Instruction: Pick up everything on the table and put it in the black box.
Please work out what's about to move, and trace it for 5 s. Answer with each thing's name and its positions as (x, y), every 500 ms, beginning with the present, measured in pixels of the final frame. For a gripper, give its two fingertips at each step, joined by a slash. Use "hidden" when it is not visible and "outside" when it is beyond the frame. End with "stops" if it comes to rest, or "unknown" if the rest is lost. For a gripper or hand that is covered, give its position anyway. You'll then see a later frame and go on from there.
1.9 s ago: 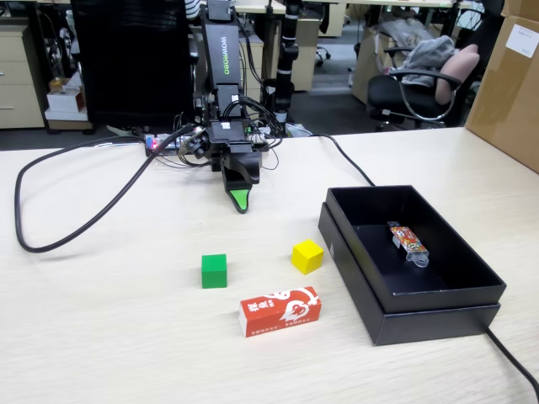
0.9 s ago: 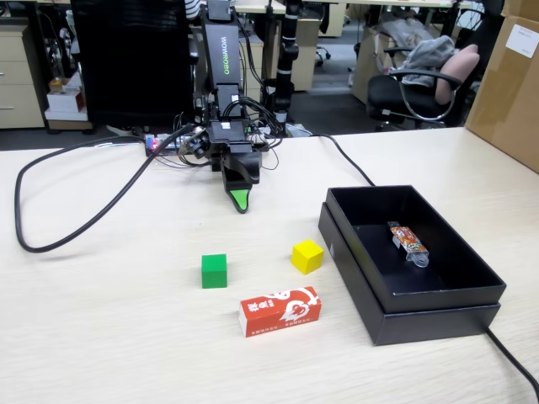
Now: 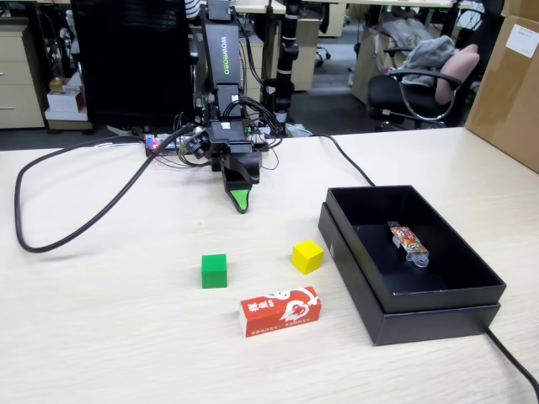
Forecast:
green cube: (214, 271) (214, 271) (214, 271) (214, 271) (214, 271) (214, 271) (214, 271) (214, 271) (214, 270) (215, 263) (271, 222)
black robot gripper: (242, 211)/(252, 183) (242, 211)/(252, 183) (242, 211)/(252, 183) (239, 187)/(252, 172) (239, 173)/(249, 172) (226, 185)/(227, 197) (210, 224)/(205, 246) (210, 253)/(204, 279) (214, 264)/(211, 292) (215, 261)/(214, 280) (269, 221)/(277, 235)

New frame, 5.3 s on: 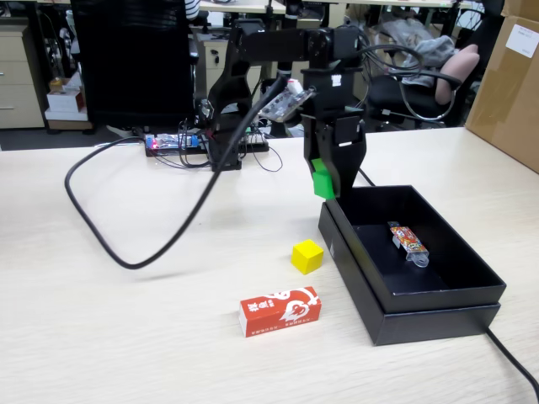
green cube: (327, 183) (370, 202) (371, 222) (371, 237) stops
yellow cube: (307, 257) (307, 257) (307, 257) (307, 257) (307, 257) (307, 257) (307, 257) (307, 257) (307, 257) (305, 253) (325, 183)
black robot gripper: (322, 183)/(339, 195) (364, 200)/(385, 211) (361, 211)/(387, 220) (359, 211)/(392, 217) (354, 181)/(394, 184) (304, 199)/(336, 215) (292, 227)/(319, 250) (300, 250)/(327, 273) (300, 255)/(321, 275) (298, 253)/(312, 270) (318, 185)/(337, 198)

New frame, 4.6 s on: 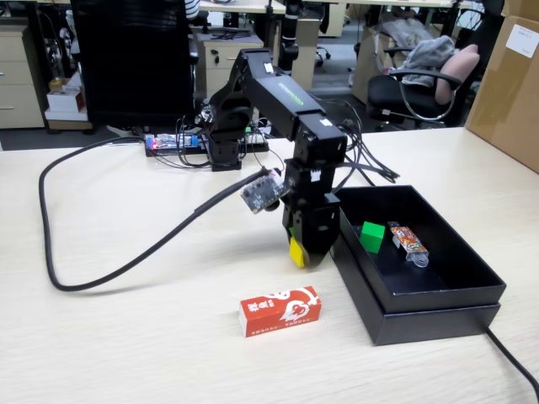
yellow cube: (305, 251) (330, 167) (355, 189) (369, 210) (369, 223) stops
red and white carton: (280, 311) (280, 311) (280, 311) (280, 311) (280, 311) (280, 311) (280, 311) (280, 311) (284, 302) (304, 254) (323, 206)
black robot gripper: (297, 250)/(312, 267) (323, 168)/(344, 181) (348, 189)/(369, 200) (362, 205)/(388, 215) (361, 195)/(395, 200) (328, 186)/(359, 187) (279, 224)/(301, 233) (274, 267)/(295, 284) (274, 292)/(293, 315) (293, 249)/(312, 267) (312, 205)/(330, 219)

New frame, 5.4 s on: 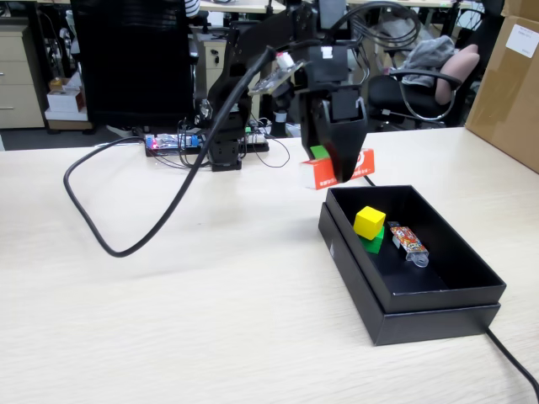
yellow cube: (369, 223) (369, 223) (368, 228) (363, 249) (365, 254) stops
red and white carton: (339, 168) (359, 176) (379, 188) (392, 207) stops
black robot gripper: (328, 171)/(344, 181) (348, 177)/(366, 188) (362, 184)/(384, 195) (352, 189)/(383, 199) (321, 183)/(357, 190) (251, 191)/(275, 199) (241, 196)/(259, 192) (238, 205)/(250, 193) (237, 209)/(247, 189) (236, 209)/(245, 185) (235, 209)/(242, 182)

